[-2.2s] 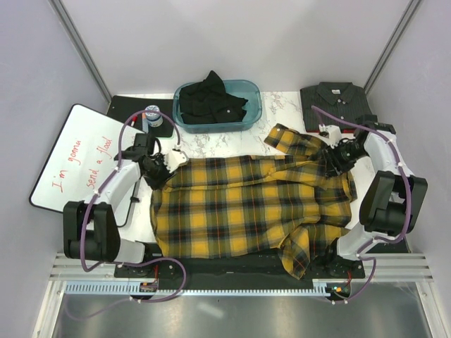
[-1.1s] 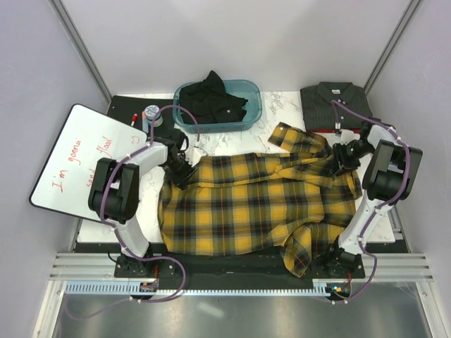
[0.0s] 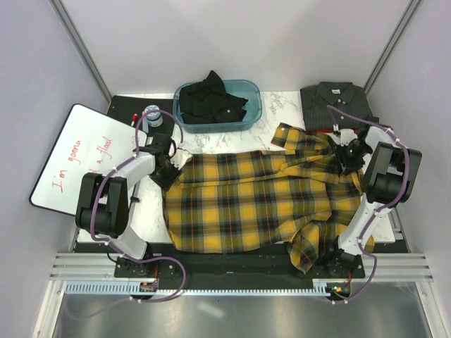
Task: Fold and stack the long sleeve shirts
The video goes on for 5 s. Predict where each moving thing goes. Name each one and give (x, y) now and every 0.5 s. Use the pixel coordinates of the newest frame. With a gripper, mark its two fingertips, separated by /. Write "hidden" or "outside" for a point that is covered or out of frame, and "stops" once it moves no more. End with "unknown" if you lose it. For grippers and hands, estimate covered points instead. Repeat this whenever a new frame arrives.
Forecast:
robot's left gripper: (162, 184)/(168, 189) (157, 172)/(167, 181) (170, 159)/(184, 173) (178, 161)/(191, 174) (179, 146)/(193, 160) (182, 136)/(195, 156) (226, 149)/(234, 172) (274, 151)/(282, 167) (294, 157)/(297, 163) (277, 185)/(277, 185) (257, 243)/(257, 243)
robot's right gripper: (338, 176)/(345, 175) (337, 170)/(349, 167) (305, 126)/(318, 118) (284, 139)/(294, 132) (289, 122)/(289, 122) (305, 123)/(305, 123) (301, 156)/(302, 156) (297, 161)/(298, 161) (297, 166)/(298, 164) (305, 154)/(328, 137) (291, 161)/(303, 153)

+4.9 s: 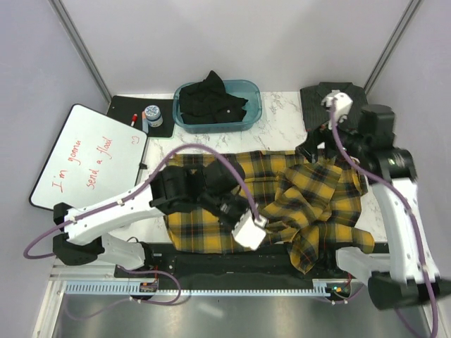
yellow plaid shirt: (265, 206) (265, 206) (265, 205) (264, 205) (264, 206) (264, 206) (264, 206) (264, 202) (264, 190) stops
robot's left gripper: (258, 225)/(258, 225) (294, 255)/(294, 255) (297, 203)/(297, 203) (237, 155)/(237, 155) (204, 169)/(204, 169) (189, 174)/(194, 176) (190, 178)/(197, 184) (183, 175)/(189, 179) (177, 155)/(186, 161) (191, 204)/(195, 222) (185, 211)/(188, 228)
robot's right gripper: (297, 148)/(316, 135) (286, 174)/(293, 170) (277, 193)/(284, 190) (303, 163)/(314, 157) (308, 176)/(317, 170) (315, 177)/(320, 173) (318, 170)/(325, 164) (311, 178)/(317, 174) (307, 153)/(320, 144) (320, 221)/(328, 207) (320, 231)/(323, 222)

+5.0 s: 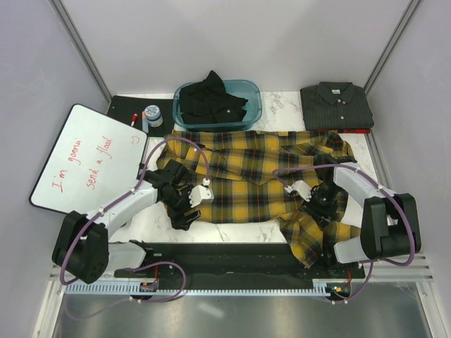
yellow plaid shirt: (264, 187) (259, 183) (260, 176) (261, 169) (260, 162) (258, 158) stops
robot's left gripper: (185, 212)/(188, 228) (179, 217)/(180, 225) (179, 214)/(179, 214) (178, 188)/(178, 188) (177, 168)/(177, 168) (178, 167)/(178, 167) (172, 164)/(178, 170) (176, 170)/(182, 176) (176, 170)/(183, 177) (177, 173)/(180, 176) (172, 171)/(178, 177)
robot's right gripper: (320, 229)/(323, 223) (328, 196)/(328, 196) (342, 156)/(342, 156) (340, 128)/(340, 128) (318, 100)/(318, 100) (291, 96)/(291, 83) (343, 116)/(356, 98) (329, 188)/(339, 179) (330, 184)/(330, 183) (331, 156)/(331, 156) (332, 175)/(340, 170)

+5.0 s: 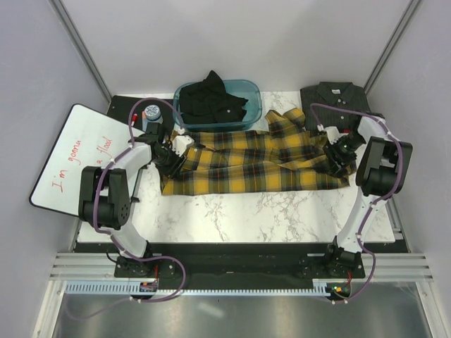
yellow plaid shirt: (259, 156) (259, 158) (258, 167) (257, 187) (257, 187) (257, 186) (257, 185) (257, 183) (257, 184) (256, 189) (256, 191)
robot's left gripper: (172, 171)/(178, 177) (174, 174)/(180, 180) (175, 189)/(177, 191) (168, 202)/(174, 212) (178, 171)/(188, 186) (179, 171)/(188, 186) (178, 171)/(189, 185) (183, 125)/(197, 145) (214, 111)/(223, 134) (240, 130)/(247, 152) (247, 145)/(249, 162)
robot's right gripper: (331, 175)/(338, 171) (330, 177)/(338, 173) (334, 195)/(342, 190) (340, 189)/(348, 182) (296, 130)/(307, 126) (290, 131)/(301, 129) (290, 129)/(290, 129) (285, 88)/(285, 88) (262, 121)/(262, 121) (255, 145)/(255, 145) (255, 152)/(255, 152)

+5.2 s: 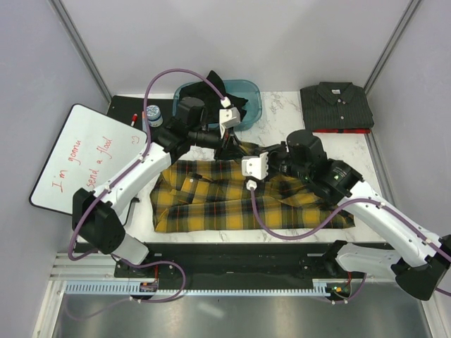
yellow plaid shirt: (256, 192) (257, 184) (257, 180) (257, 183) (256, 191) (256, 195) stops
robot's left gripper: (249, 155)/(249, 156) (246, 123)/(246, 123) (247, 98)/(247, 98) (253, 106)/(253, 106) (234, 160)/(234, 160) (203, 194)/(203, 194) (186, 192)/(183, 199) (202, 188)/(194, 205) (206, 201)/(201, 216) (171, 174)/(178, 186) (158, 174)/(166, 182)
robot's right gripper: (256, 152)/(256, 148) (306, 140)/(322, 121) (328, 172)/(341, 165) (319, 186)/(328, 182) (316, 189)/(324, 186) (319, 192)/(325, 189) (320, 192)/(326, 189) (317, 186)/(324, 182) (306, 181)/(314, 176) (230, 197)/(232, 180) (205, 217)/(202, 203)

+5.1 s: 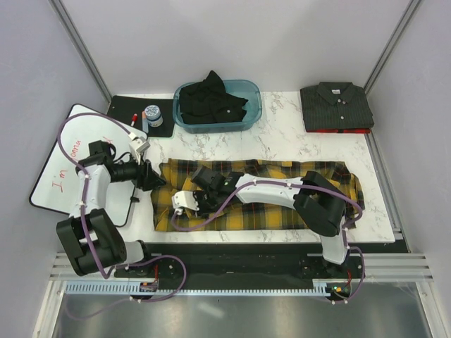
yellow plaid shirt: (256, 196) (256, 190) (256, 190) (256, 189) (257, 187) (258, 183) (262, 177) (264, 174) (264, 174) (261, 179) (256, 185)
robot's left gripper: (159, 175)/(166, 182) (173, 189)/(176, 194) (177, 202)/(178, 208) (177, 207)/(177, 208) (176, 193)/(176, 193) (178, 188)/(178, 188) (178, 183)/(178, 183) (177, 179)/(177, 179) (178, 177)/(178, 177) (175, 167)/(182, 181) (166, 150)/(178, 159)
robot's right gripper: (204, 211)/(203, 209) (226, 141)/(226, 141) (242, 136)/(242, 136) (248, 133)/(248, 133) (255, 125)/(255, 125) (271, 108)/(271, 108) (306, 79)/(306, 79) (329, 75)/(329, 75) (328, 73)/(328, 73) (295, 93)/(295, 93) (238, 130)/(238, 130)

